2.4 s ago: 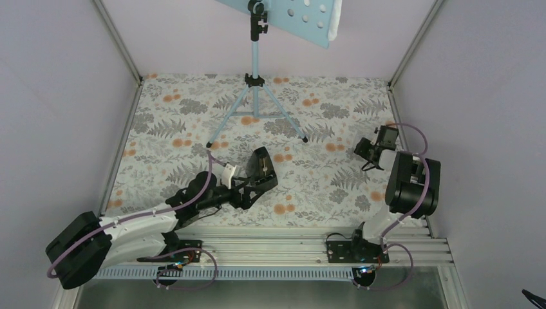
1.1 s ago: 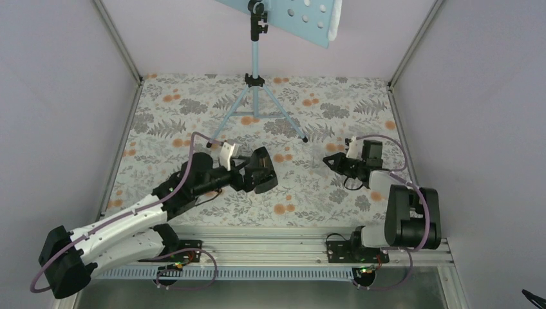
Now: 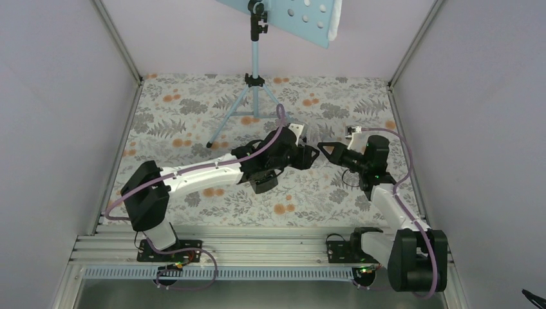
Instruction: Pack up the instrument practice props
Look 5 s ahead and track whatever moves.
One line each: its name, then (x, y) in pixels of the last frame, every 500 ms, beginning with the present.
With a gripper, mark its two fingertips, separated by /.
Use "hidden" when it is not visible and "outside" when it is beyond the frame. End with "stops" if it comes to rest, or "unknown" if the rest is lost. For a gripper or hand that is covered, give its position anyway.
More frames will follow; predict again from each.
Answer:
clear plastic metronome cover: (312, 141) (307, 145) (301, 149) (297, 157) (295, 165) (294, 170) (291, 174) (289, 167) stops
robot's left gripper: (306, 150)/(319, 153) (308, 151)/(312, 152) (287, 145)/(289, 145) (286, 164)/(286, 166) (284, 169)/(283, 171) (285, 173)/(284, 176) (287, 172)/(282, 180) (254, 148)/(259, 166) (243, 188)/(259, 191) (256, 188)/(271, 193) (248, 168)/(263, 175)
robot's right gripper: (318, 145)/(319, 145) (318, 143)/(319, 143) (315, 143)/(322, 131) (309, 168)/(300, 139) (304, 164)/(289, 142) (307, 172)/(294, 147) (305, 170)/(297, 154) (298, 161)/(296, 145) (291, 162)/(296, 154) (291, 163)/(298, 156) (284, 162)/(293, 156)

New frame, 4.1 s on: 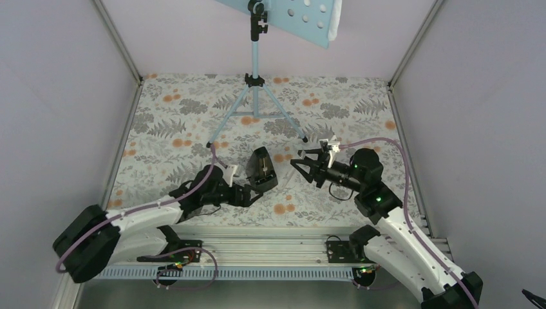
clear plastic metronome cover: (293, 167) (290, 168) (286, 169) (280, 172) (279, 171) (276, 170) (273, 169) stops
robot's left gripper: (246, 190)/(262, 193) (260, 186)/(274, 191) (241, 155)/(257, 162) (254, 143)/(263, 148) (259, 145)/(266, 149) (263, 146)/(266, 149) stops
robot's right gripper: (292, 161)/(298, 153) (290, 162)/(297, 156) (280, 163)/(288, 157) (274, 167)/(283, 160) (274, 165)/(284, 159) (269, 161)/(279, 154) (268, 162)/(278, 154) (267, 159)/(278, 152) (265, 159)/(275, 152) (264, 159)/(274, 152) (262, 164)/(275, 155)

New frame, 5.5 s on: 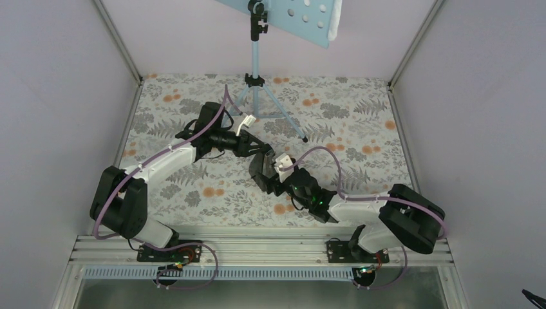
robot's left gripper: (264, 146)/(267, 148) (263, 145)/(267, 149) (252, 137)/(264, 146) (252, 136)/(264, 148) (257, 145)/(262, 150) stops
robot's right gripper: (258, 173)/(277, 159) (256, 174)/(277, 158) (263, 173)/(286, 157) (277, 170)/(299, 156) (265, 163)/(280, 148) (265, 160)/(272, 152) stops

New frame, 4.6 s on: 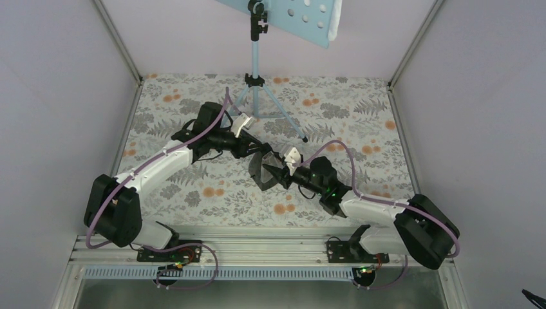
robot's left gripper: (261, 145)/(263, 147) (261, 145)/(263, 147) (261, 145)/(264, 147) (261, 145)/(264, 147) (261, 144)/(264, 147) (256, 138)/(267, 151) (261, 143)/(270, 153) (262, 142)/(270, 150) (262, 142)/(272, 153) (263, 146)/(273, 156) (255, 145)/(269, 149)
robot's right gripper: (264, 164)/(271, 154) (264, 163)/(271, 153) (267, 164)/(275, 155) (267, 163)/(274, 154) (265, 161)/(272, 153) (264, 160)/(271, 151) (264, 160)/(271, 151) (266, 161)/(273, 153) (272, 165)/(290, 149) (286, 167)/(308, 152) (280, 173)/(301, 160)

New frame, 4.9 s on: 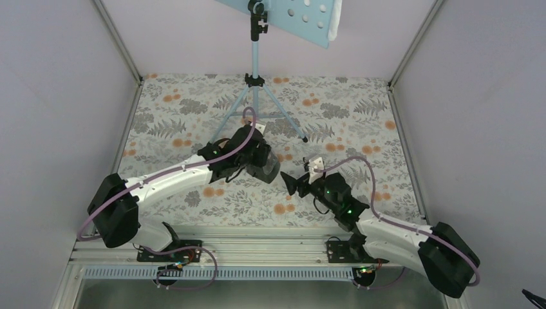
robot's left gripper: (256, 145)/(270, 150) (248, 149)/(274, 156) (237, 143)/(260, 150) (254, 130)/(273, 144) (265, 132)/(279, 142) (266, 129)/(278, 137) (268, 129)/(279, 138) (267, 128)/(278, 137) (268, 128)/(279, 137) (270, 132)/(280, 140) (259, 129)/(278, 143)
robot's right gripper: (281, 172)/(303, 159) (266, 184)/(286, 171) (273, 170)/(296, 163) (272, 174)/(292, 164) (268, 185)/(288, 174) (263, 182)/(284, 169) (262, 176)/(283, 164) (264, 172)/(283, 162) (269, 171)/(282, 165) (268, 174)/(286, 164) (283, 161)/(305, 154)

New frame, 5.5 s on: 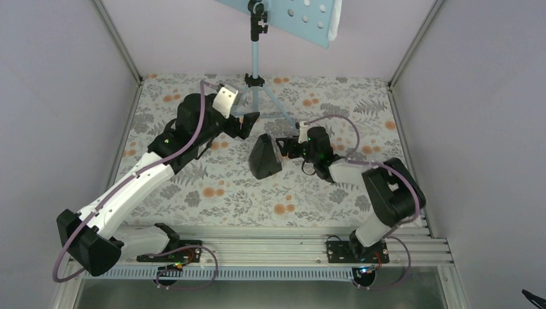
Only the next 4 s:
black metronome: (265, 157) (237, 177) (222, 184) (216, 182) (192, 170) (173, 160) stops
clear plastic metronome cover: (274, 151) (245, 171) (230, 179) (225, 178) hidden hidden hidden hidden hidden
light blue music stand: (264, 61) (264, 61) (264, 61) (264, 61) (264, 61) (264, 61) (264, 61) (264, 61) (279, 70)
robot's left gripper: (234, 98)/(259, 114) (229, 103)/(255, 119) (228, 103)/(254, 118) (227, 103)/(253, 118) (224, 102)/(250, 116) (210, 98)/(238, 110) (202, 96)/(231, 105) (206, 98)/(234, 108) (207, 99)/(235, 109)
robot's right gripper: (276, 140)/(292, 138) (243, 176)/(257, 170) (250, 188)/(261, 176) (222, 195)/(229, 181) (180, 178)/(192, 166) (201, 185)/(218, 164) (273, 115)/(295, 106) (267, 109)/(279, 99) (279, 112)/(281, 111)

